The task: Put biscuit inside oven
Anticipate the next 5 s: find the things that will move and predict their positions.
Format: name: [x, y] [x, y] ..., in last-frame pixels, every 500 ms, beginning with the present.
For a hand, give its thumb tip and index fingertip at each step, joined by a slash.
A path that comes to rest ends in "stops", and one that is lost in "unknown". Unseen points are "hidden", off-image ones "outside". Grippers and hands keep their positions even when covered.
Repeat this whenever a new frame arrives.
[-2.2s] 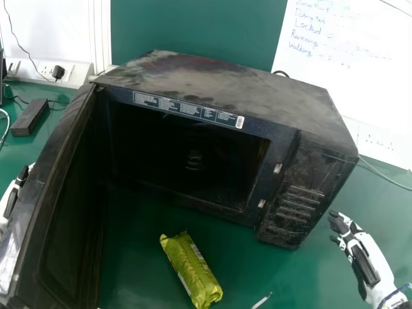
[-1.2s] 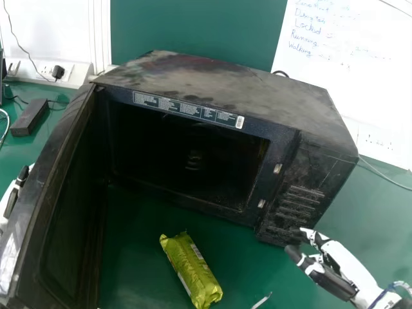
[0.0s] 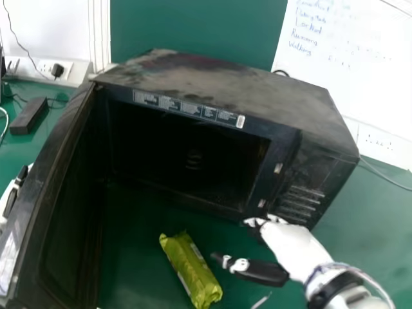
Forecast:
green biscuit packet: [191, 270] [191, 270] [191, 270] [191, 270] [188, 272] [186, 273] [184, 274] [183, 270] [178, 267] [178, 265] [185, 257]
right robot hand: [212, 255]/[241, 223] [196, 262]/[230, 226] [181, 269]/[218, 229] [165, 276]/[207, 232] [165, 276]/[204, 240] [165, 277]/[200, 248] [165, 277]/[196, 256] [167, 274]/[190, 258] [162, 270]/[185, 254] [162, 260]/[189, 250] [170, 253]/[197, 243]

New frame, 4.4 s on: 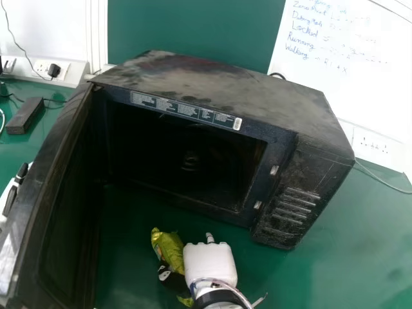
green biscuit packet: [176, 267] [183, 258] [190, 250] [197, 242] [192, 219] [188, 202] [184, 190] [184, 181] [185, 173] [184, 166] [187, 160]
right robot hand: [161, 262]/[187, 251] [168, 254]/[195, 244] [176, 247]/[203, 237] [183, 239]/[211, 230] [178, 215]/[207, 205] [174, 199]/[202, 188] [170, 187]/[197, 176] [172, 177]/[198, 168] [173, 170]/[198, 160] [173, 164]/[197, 153] [176, 157]/[199, 148]

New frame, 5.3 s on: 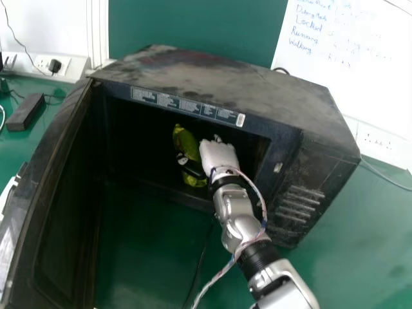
green biscuit packet: [190, 156] [193, 156] [192, 157] [188, 159] [182, 164] [180, 167] stops
right robot hand: [179, 154]/[202, 145] [182, 153]/[205, 145] [181, 157]/[204, 144] [171, 164]/[196, 143] [160, 172]/[188, 148] [154, 186]/[182, 157] [159, 199]/[188, 165] [170, 203]/[200, 167] [172, 208]/[212, 173] [182, 230]/[214, 192] [244, 240]/[242, 224]

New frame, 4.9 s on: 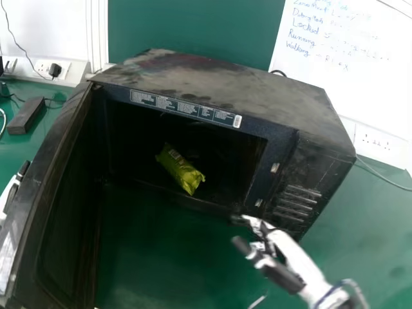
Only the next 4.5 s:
black microwave oven door: [57, 212] [57, 212] [93, 210] [130, 205] [161, 195] [173, 185] [186, 166] [189, 160] stops
left robot hand: [28, 161]/[41, 158] [30, 194]/[51, 164] [40, 208]/[69, 170] [48, 219]/[85, 176] [58, 223]/[97, 184] [89, 224]/[129, 191] [127, 227]/[169, 193] [153, 222]/[188, 192] [159, 215]/[189, 187] [159, 211]/[187, 183]
right robot hand: [233, 239]/[231, 218] [286, 243]/[283, 248] [323, 237]/[313, 242] [356, 230]/[340, 235] [364, 223]/[357, 225] [362, 223]/[355, 225] [362, 222]/[355, 225] [362, 222]/[354, 224] stops

